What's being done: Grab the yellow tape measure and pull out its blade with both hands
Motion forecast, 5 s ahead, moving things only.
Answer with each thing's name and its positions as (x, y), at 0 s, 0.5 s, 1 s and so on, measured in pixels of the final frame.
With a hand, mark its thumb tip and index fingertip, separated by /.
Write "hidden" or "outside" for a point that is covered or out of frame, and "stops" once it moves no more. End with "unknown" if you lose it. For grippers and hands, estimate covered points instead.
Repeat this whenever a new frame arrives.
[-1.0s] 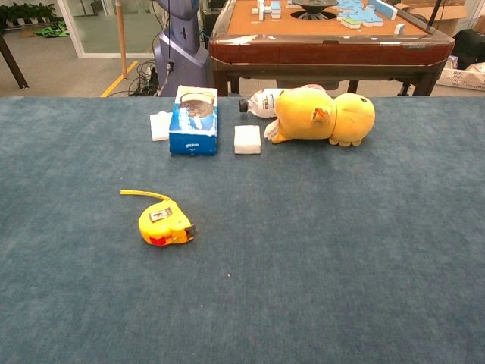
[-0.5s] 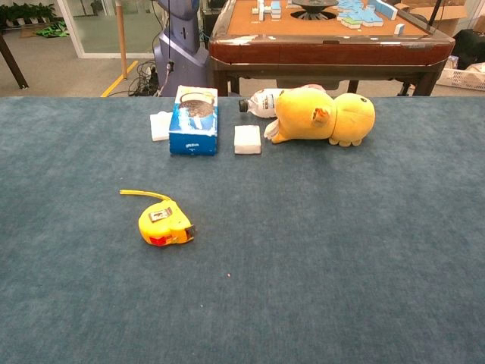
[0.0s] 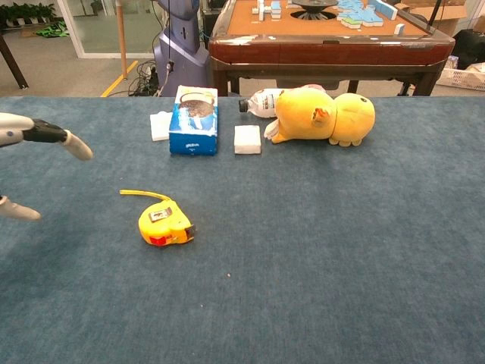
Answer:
yellow tape measure: (165, 223) (165, 223) (163, 224) (155, 228) (155, 228) (155, 228) (155, 229) (154, 232) (158, 213) (181, 162) (200, 134)
left robot hand: (39, 217)/(90, 158) (130, 234)/(177, 184) (144, 248)/(189, 204) (119, 248)/(162, 205) (124, 245)/(164, 197) (128, 251)/(164, 205) (132, 253)/(163, 210) (135, 255)/(161, 213) (142, 237)/(164, 194) (165, 190)/(186, 139) (184, 165)/(205, 109)
right robot hand: outside outside outside outside outside outside outside outside outside (432, 99)/(421, 68) (381, 108)/(371, 78)

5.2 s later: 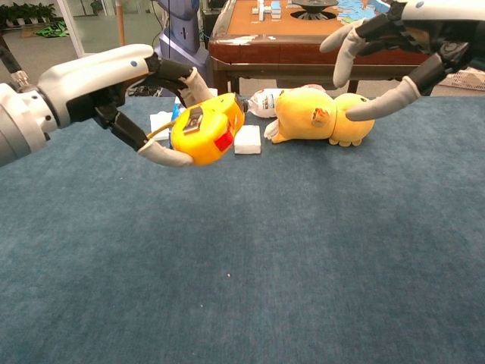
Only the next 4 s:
yellow tape measure: (207, 129) (221, 128) (224, 124) (227, 122) (227, 122) (221, 123) (217, 125) (212, 127) (206, 129)
left robot hand: (191, 161)/(211, 105) (205, 161)/(224, 102) (210, 155)/(227, 97) (213, 154)/(230, 96) (213, 154)/(230, 96) (208, 154)/(225, 97) (202, 155)/(221, 99) (197, 157)/(215, 102) (190, 160)/(208, 105)
right robot hand: (348, 115)/(339, 85) (299, 107)/(294, 80) (267, 115)/(264, 88) (253, 114)/(252, 89) (252, 118)/(252, 91) (255, 118)/(255, 96) (260, 110)/(264, 95) (268, 93)/(272, 89) (274, 89)/(278, 85)

